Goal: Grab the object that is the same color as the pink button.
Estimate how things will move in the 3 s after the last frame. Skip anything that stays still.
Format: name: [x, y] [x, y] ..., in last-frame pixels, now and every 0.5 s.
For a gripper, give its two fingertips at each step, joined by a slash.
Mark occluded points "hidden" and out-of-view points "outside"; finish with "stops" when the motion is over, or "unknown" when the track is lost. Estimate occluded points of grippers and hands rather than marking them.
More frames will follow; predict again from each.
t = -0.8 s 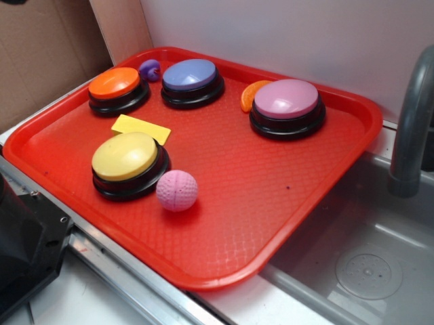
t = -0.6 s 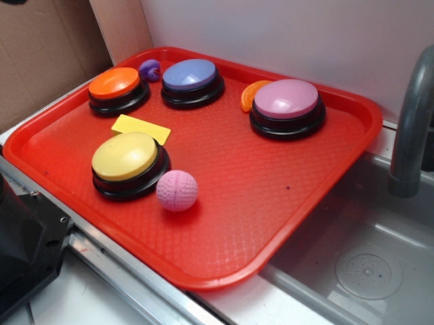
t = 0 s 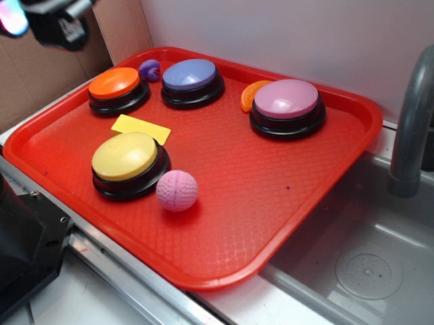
pink dimpled ball: [177, 191] [177, 191] [177, 191] [176, 194] [176, 194] [177, 141] [161, 58]
robot's right gripper: [24, 33]/[70, 41] [91, 109]/[153, 110] [145, 167]/[206, 161] [162, 205]/[222, 202] [170, 205]/[218, 201] [174, 152]/[206, 152] [156, 49]/[180, 49]

